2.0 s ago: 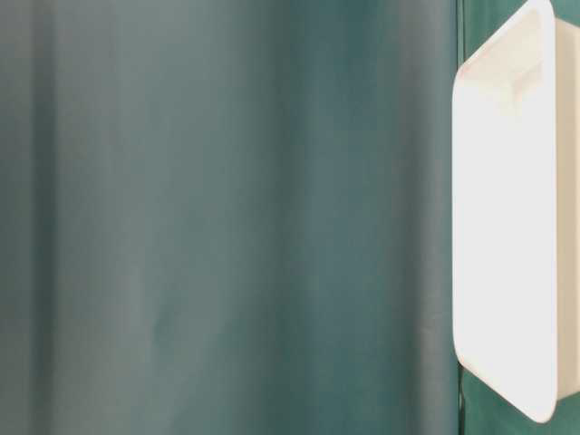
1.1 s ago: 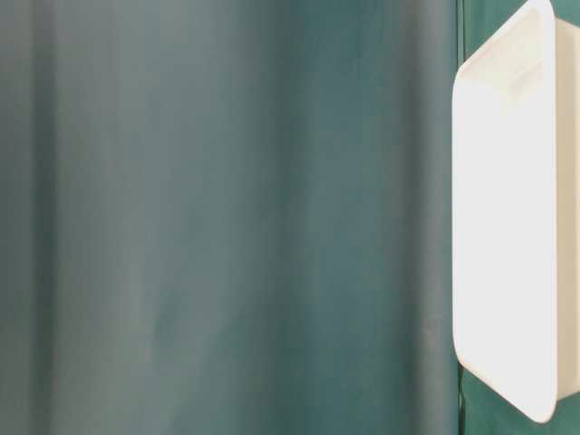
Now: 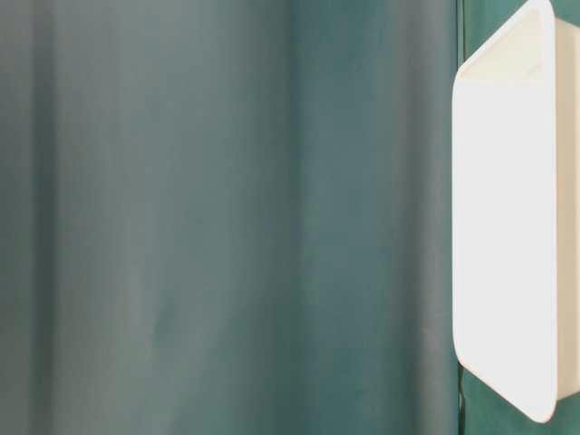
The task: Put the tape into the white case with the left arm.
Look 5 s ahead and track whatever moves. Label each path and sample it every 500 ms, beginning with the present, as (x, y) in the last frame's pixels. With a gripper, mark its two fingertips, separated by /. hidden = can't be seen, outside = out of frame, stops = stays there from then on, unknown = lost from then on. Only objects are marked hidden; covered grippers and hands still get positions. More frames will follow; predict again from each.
robot's left gripper: outside outside outside (369, 411)/outside (378, 401)/outside (391, 412)/outside outside outside outside outside outside

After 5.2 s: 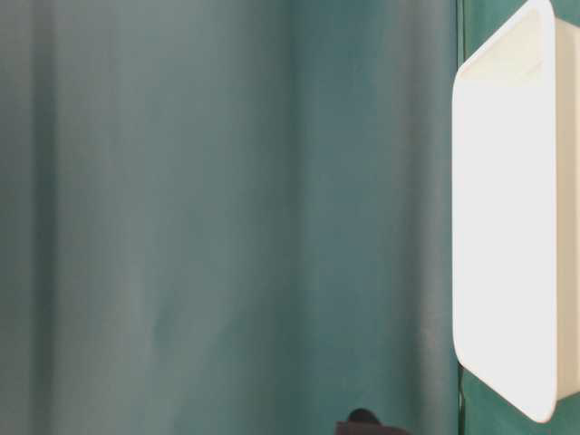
white tape roll: hidden hidden hidden hidden hidden (491, 383) (465, 336) (460, 311) (469, 300) (501, 298) (507, 295)
robot's left gripper: outside outside outside outside outside (470, 365)/(481, 370) (442, 327)/(452, 327) (443, 293)/(453, 290) (444, 299)/(453, 296) (437, 306)/(468, 296) (421, 326)/(450, 319)

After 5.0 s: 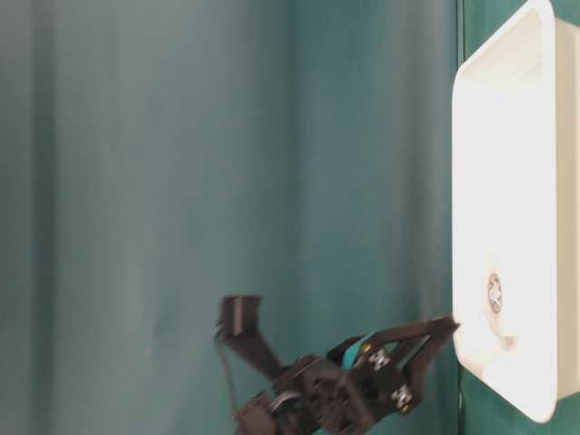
robot's left gripper: (420, 326)/(450, 319) (384, 348)/(417, 364) (348, 417)/outside outside outside outside (385, 433)/outside (432, 352)/(472, 425) (474, 281)/(537, 354) (542, 208)/outside outside

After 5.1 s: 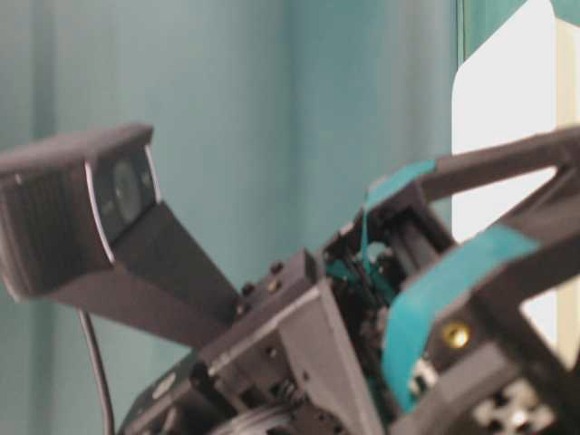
teal tape roll: hidden hidden hidden hidden hidden hidden hidden hidden hidden (538, 134) (470, 164)
robot's left gripper: outside outside outside outside outside outside outside outside outside (481, 125)/(496, 123) (432, 152)/(443, 149)

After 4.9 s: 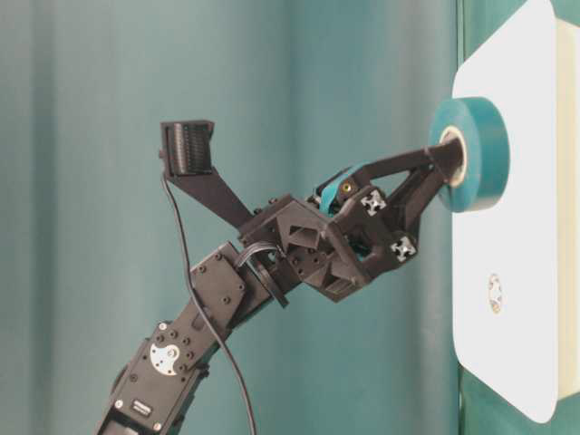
teal tape roll: (469, 155) (471, 210) (487, 305) (506, 323) (519, 325) (538, 322) (543, 318) stops
robot's left gripper: (436, 147)/(448, 145) (441, 203)/(452, 202) (460, 298)/(471, 298) (477, 315)/(489, 315) (478, 316)/(493, 316) (435, 330)/(467, 332) (392, 344)/(418, 359) outside outside outside outside

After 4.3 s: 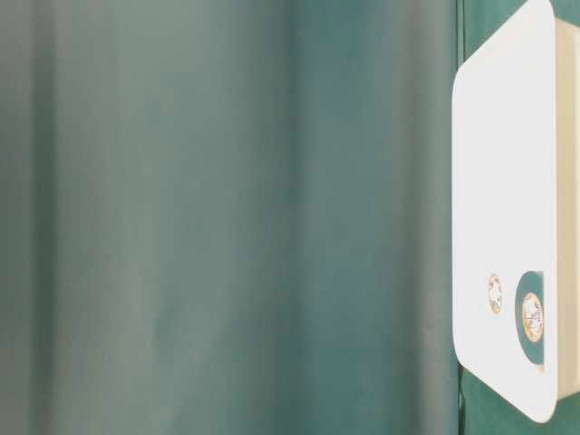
black tape roll: hidden hidden hidden hidden hidden hidden hidden hidden hidden (571, 154) (487, 167)
robot's left gripper: outside outside (426, 374)/(464, 423) (484, 284)/(535, 321) (563, 210)/outside outside outside outside outside outside (485, 158)/(499, 160)

